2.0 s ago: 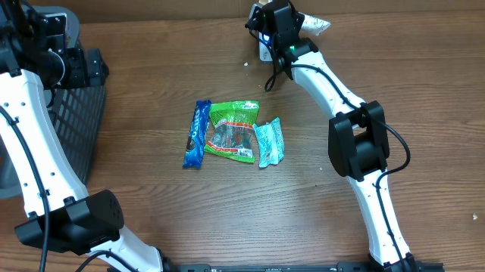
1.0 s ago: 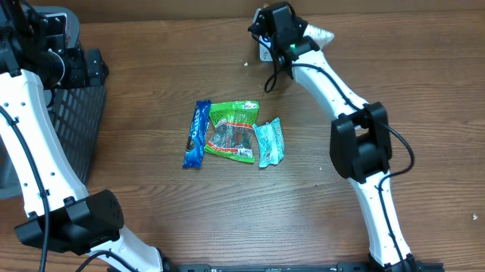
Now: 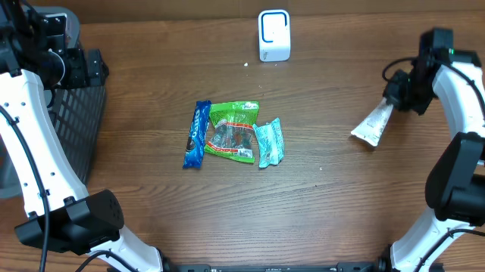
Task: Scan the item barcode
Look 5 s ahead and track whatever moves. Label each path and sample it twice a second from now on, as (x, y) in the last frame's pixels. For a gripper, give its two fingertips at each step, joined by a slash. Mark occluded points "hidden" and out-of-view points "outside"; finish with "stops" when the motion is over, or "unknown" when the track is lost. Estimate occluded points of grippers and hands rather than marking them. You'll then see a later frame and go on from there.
white tube with gold cap: (380, 116) (396, 121) (411, 126) stops
teal packet: (270, 142) (270, 142) (270, 142) (270, 142) (270, 142) (273, 141) (279, 139) (284, 137) stops
robot's right gripper: (389, 103)/(390, 104) (407, 113)/(407, 114) (394, 84)/(419, 104) (298, 110)/(322, 112) (259, 136)/(280, 129) (252, 128)/(259, 125) (252, 139)/(255, 138) (288, 120)/(296, 120) (306, 115)/(327, 119) (293, 130)/(310, 133) (292, 134)/(306, 137)

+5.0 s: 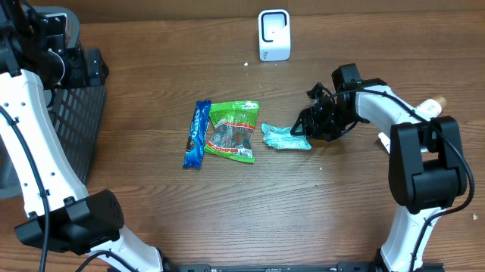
teal packet: (286, 137) (286, 137) (286, 138) (286, 132) (290, 110) (297, 103) (298, 104) (294, 111) (294, 113) (299, 74) (306, 28)
robot's right gripper: (292, 134)/(306, 137) (290, 138)/(305, 140) (293, 136)/(299, 137) (296, 140)/(296, 140) (303, 108)/(303, 108) (313, 101)/(314, 101) (311, 104)/(311, 104) (308, 111)/(308, 111) (308, 112)/(308, 112) (335, 80)/(335, 80) (308, 6)/(308, 6)

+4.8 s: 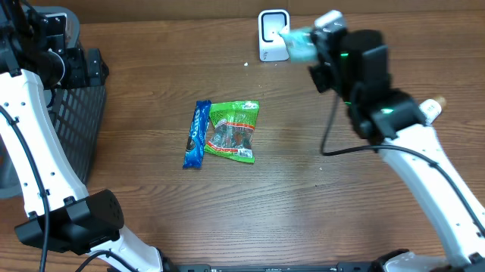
teal packet: (303, 44) (309, 4) (286, 24) (283, 13) (283, 10) (286, 8) (302, 20) (353, 60) (385, 88) (390, 97) (390, 97)
robot's right gripper: (317, 41)/(317, 41) outside (288, 26)/(288, 26) (287, 14)/(287, 14) (287, 12)/(287, 12) (289, 9)/(289, 9) (302, 18)/(302, 18) (386, 66)/(387, 66) (403, 94)/(405, 95) (391, 89)/(408, 101) (268, 83)/(289, 77)

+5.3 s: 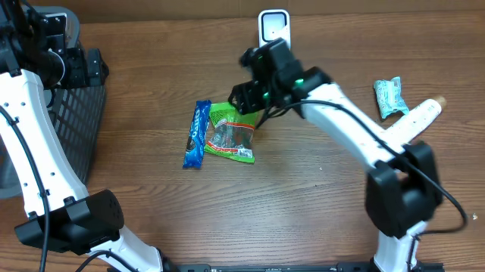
green snack bag: (232, 131) (232, 131) (265, 134) (272, 135) (277, 136) (277, 136) (275, 139) (273, 143) (269, 144) (267, 111) (280, 91)
robot's right gripper: (229, 104)/(248, 98) (227, 122)/(241, 121) (264, 136)/(284, 139) (282, 105)/(314, 97) (292, 120)/(313, 107) (276, 128)/(293, 114) (275, 132)/(286, 124) (281, 140)/(283, 139) (277, 138)/(277, 138) (280, 108)/(280, 108) (300, 90)/(300, 90)

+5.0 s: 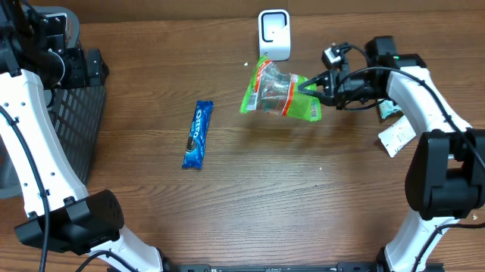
green snack bag: (280, 91) (301, 77) (308, 66) (305, 56) (300, 29) (290, 11) (276, 8) (265, 26) (255, 44) (244, 62) (294, 78)
robot's right gripper: (300, 90)/(300, 90) (333, 74)/(333, 74) (318, 94)/(318, 94) (313, 80)/(313, 80) (295, 31)/(295, 31) outside (278, 14)/(278, 14) (279, 14)/(279, 14) (276, 17)/(276, 16) (263, 65)/(263, 65) (351, 76)/(351, 76)

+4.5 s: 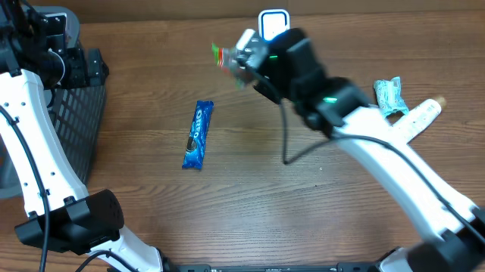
green snack bag: (244, 62) (294, 78) (344, 94) (394, 110) stops
blue Oreo pack: (197, 134) (197, 134) (197, 134) (197, 134) (197, 134) (197, 134) (198, 134) (206, 133) (216, 134) (222, 135) (234, 134)
robot's right gripper: (263, 65)/(263, 65) (351, 76)/(351, 76) (410, 101)/(410, 102) (406, 72)/(420, 99) (266, 75)/(287, 80) (199, 118)/(221, 118) (199, 133)/(210, 133) (214, 139)/(214, 139) (200, 129)/(221, 124) (215, 136)/(230, 134) (241, 138)/(255, 136)

